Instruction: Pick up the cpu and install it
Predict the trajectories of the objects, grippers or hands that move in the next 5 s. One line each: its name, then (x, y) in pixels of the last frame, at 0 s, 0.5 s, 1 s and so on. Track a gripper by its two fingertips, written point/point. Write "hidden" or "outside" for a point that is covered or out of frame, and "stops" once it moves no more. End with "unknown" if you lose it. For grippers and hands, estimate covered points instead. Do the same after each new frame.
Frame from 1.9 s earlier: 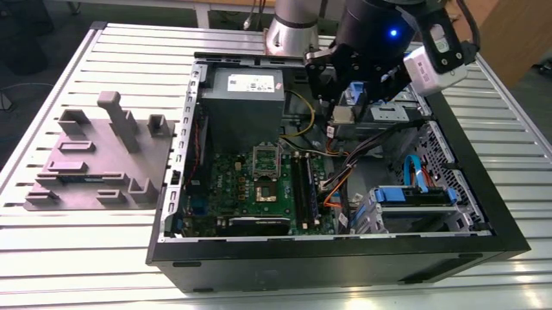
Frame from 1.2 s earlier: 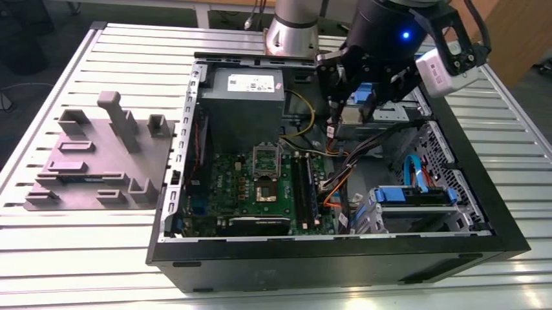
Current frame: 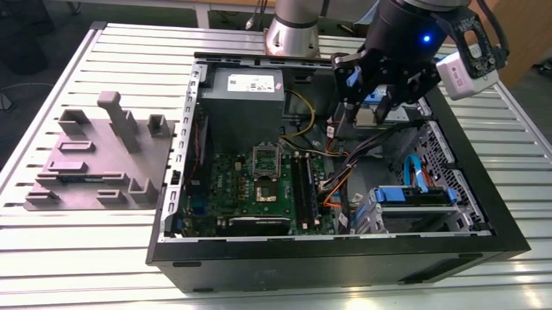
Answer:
square silver CPU: (365, 117) (371, 118) (377, 118) (382, 119) (388, 120) (393, 121) (399, 121) (402, 121) (399, 121) (396, 121) (393, 121)
gripper: (379, 119)/(353, 119) (384, 119)/(359, 119) (390, 119)/(365, 120) (396, 120)/(371, 120) (401, 120)/(376, 120) (407, 121)/(382, 121) (412, 121)/(388, 121) (417, 121)/(393, 122) (410, 122)/(385, 122) stops

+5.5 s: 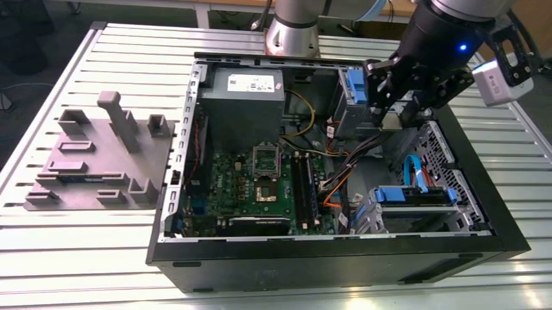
square silver CPU: (391, 121) (386, 121) (382, 121) (378, 121) (374, 121) (372, 121) (370, 121) (367, 121) (359, 121) (347, 121) (334, 121)
gripper: (404, 122)/(379, 122) (396, 122)/(371, 122) (392, 122)/(367, 122) (388, 122)/(363, 122) (387, 122)/(362, 122) (387, 122)/(362, 122) (386, 122)/(360, 122) (381, 122)/(355, 122) (372, 122)/(346, 122) (360, 123)/(334, 123) (346, 123)/(320, 123)

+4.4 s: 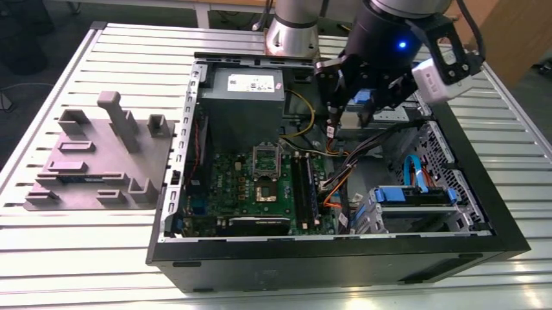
square silver CPU: (350, 121) (337, 121) (328, 121) (325, 121) (321, 123) (315, 126) (311, 130) (309, 132) stops
gripper: (363, 122)/(337, 122) (348, 123)/(323, 123) (339, 124)/(313, 124) (338, 124)/(313, 124) (332, 124)/(307, 124) (328, 130)/(303, 130) (324, 135)/(299, 135) stops

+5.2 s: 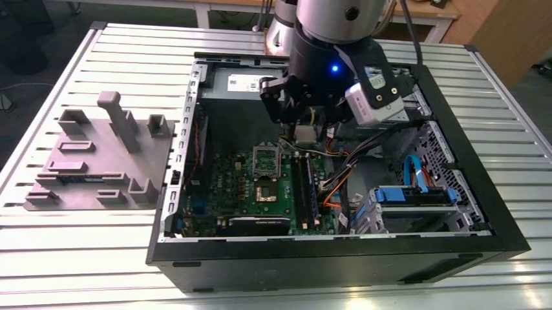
square silver CPU: (305, 134) (300, 137) (294, 141) (289, 145) (287, 148) (285, 151) (283, 155) (281, 158) (278, 162) (276, 166) (274, 171)
gripper: (319, 137)/(294, 138) (314, 141)/(289, 142) (309, 145)/(285, 145) (303, 148)/(279, 149) (301, 149)/(277, 149) (299, 152)/(275, 152) (298, 158)/(274, 159) (294, 161)/(270, 162) (293, 165)/(269, 166) (290, 170)/(268, 171) (288, 173)/(265, 174)

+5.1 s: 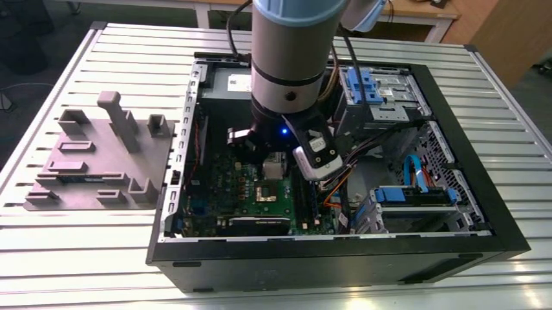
square silver CPU: (273, 171) (273, 174) (272, 177) (271, 180) (271, 182) (270, 184) (268, 186) stops
gripper: (287, 174)/(265, 175) (287, 177)/(265, 178) (287, 180)/(264, 181) (285, 183)/(264, 184) (285, 185)/(263, 185) (285, 186)/(263, 187) (283, 189)/(262, 189) (282, 190)/(261, 191) stops

